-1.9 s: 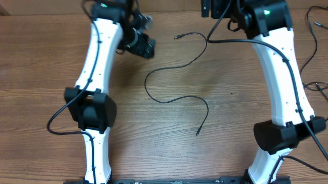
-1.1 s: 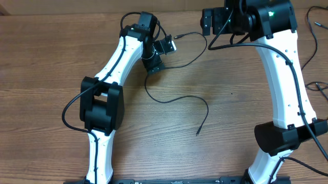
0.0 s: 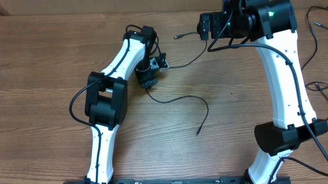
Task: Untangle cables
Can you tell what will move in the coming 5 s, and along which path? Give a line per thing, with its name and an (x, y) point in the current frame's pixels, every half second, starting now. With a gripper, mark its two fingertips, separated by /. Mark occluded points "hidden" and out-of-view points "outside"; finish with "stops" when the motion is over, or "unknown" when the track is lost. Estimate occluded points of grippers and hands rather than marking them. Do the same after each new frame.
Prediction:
robot's left gripper: (142, 72)/(149, 88) (145, 71)/(153, 85) (145, 71)/(157, 79) (144, 69)/(159, 75) (144, 69)/(160, 74) (148, 57)/(162, 63) (138, 76)/(151, 83) (140, 84)/(154, 90) (155, 81)/(166, 87) (153, 81)/(165, 88) (151, 79)/(163, 86)
robot's right gripper: (199, 30)/(227, 27) (199, 32)/(227, 29) (199, 32)/(227, 29) (200, 33)/(228, 30) (199, 33)/(228, 30) (199, 33)/(228, 30) (199, 32)/(227, 29) (195, 35)/(222, 33) (193, 37)/(220, 34) stops

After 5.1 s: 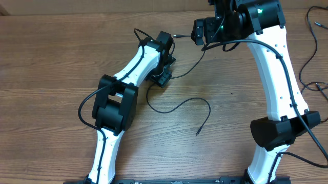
robot's left gripper: (151, 79)/(163, 86) (158, 82)/(158, 82) (159, 77)/(160, 77) (153, 49)/(153, 50) (150, 66)/(150, 66) (156, 85)/(161, 88) (154, 79)/(158, 82) (154, 77)/(159, 81) (152, 75)/(158, 80) (150, 74)/(156, 78) (153, 72)/(158, 76)
robot's right gripper: (194, 38)/(220, 35) (194, 38)/(220, 35) (194, 38)/(220, 35) (188, 37)/(210, 33) (184, 39)/(209, 33) (184, 39)/(209, 33) (184, 40)/(210, 34) (184, 40)/(209, 34) (183, 40)/(208, 34) (189, 33)/(215, 29) (199, 35)/(224, 33)

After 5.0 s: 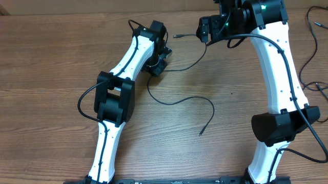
robot's left gripper: (153, 72)/(158, 76) (154, 79)/(154, 79) (157, 58)/(157, 58) (149, 45)/(149, 45) (140, 44)/(140, 44) (138, 44)/(138, 44) stops
robot's right gripper: (199, 35)/(224, 33) (199, 35)/(224, 33) (199, 36)/(224, 33) (197, 36)/(222, 34) (188, 38)/(209, 49) (195, 56)/(204, 72) (188, 70)/(206, 76) (175, 91)/(181, 74) (184, 102)/(187, 84) (180, 111)/(179, 92) (179, 113)/(178, 95)

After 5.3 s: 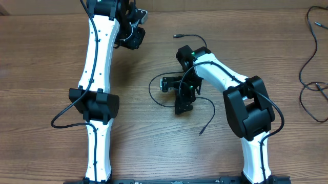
robot's left gripper: (138, 47)/(138, 47) (138, 47)/(138, 47) (138, 47)/(138, 47) (138, 47)/(138, 47) (138, 47)/(138, 47) (138, 47)/(138, 47) (138, 47)/(138, 47) (138, 47)/(138, 47) (138, 47)/(138, 47) (138, 47)/(138, 47) (141, 45)/(147, 46)
robot's right gripper: (178, 113)/(177, 95) (192, 111)/(191, 92) (209, 105)/(208, 85) (187, 101)/(188, 81) (182, 104)/(183, 85) (182, 106)/(183, 88) (173, 109)/(173, 109) (171, 114)/(171, 114) (178, 91)/(178, 91) (179, 61)/(186, 57) (189, 41)/(209, 41)

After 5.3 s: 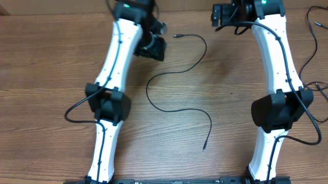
thin black USB cable: (183, 88) (183, 88) (183, 88) (184, 88) (188, 89) (190, 89) (190, 88) (190, 88) (190, 88) (190, 88) (188, 91)
robot's left gripper: (152, 58)/(165, 61) (151, 70)/(162, 75) (149, 71)/(160, 76) (154, 74)/(161, 79) (170, 78)/(170, 78) (173, 77)/(173, 77) (167, 51)/(167, 51) (148, 47)/(148, 47) stops
robot's right gripper: (214, 18)/(240, 17) (218, 26)/(245, 23) (218, 26)/(245, 23) (218, 27)/(245, 24) (219, 28)/(246, 25) (220, 28)/(247, 25) (213, 29)/(239, 26) (194, 25)/(215, 17) (176, 43)/(191, 29) (196, 39)/(214, 31) (198, 42)/(205, 39)

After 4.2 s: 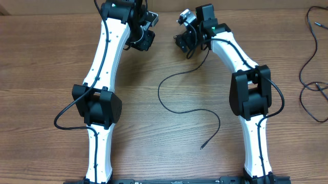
thin black USB cable: (190, 88) (190, 88) (186, 92) (184, 101) (184, 101) (184, 101) (184, 99) (183, 98) (182, 96) (184, 92) (186, 89)
robot's left gripper: (147, 47)/(147, 47) (147, 47)/(147, 47) (144, 48)/(145, 48) (144, 48)/(144, 48) (143, 48)/(145, 48) (144, 48)/(144, 48) (144, 48)/(144, 48) (144, 48)/(144, 48) (144, 48)/(144, 48) (167, 46)/(179, 54) (194, 54)/(201, 67)
robot's right gripper: (179, 42)/(194, 29) (203, 37)/(221, 32) (200, 46)/(200, 46) (210, 80)/(210, 80) (204, 61)/(212, 60) (183, 54)/(194, 37) (183, 61)/(190, 49) (186, 55)/(187, 55) (194, 24)/(194, 24) (210, 10)/(210, 10) (212, 13)/(212, 13)

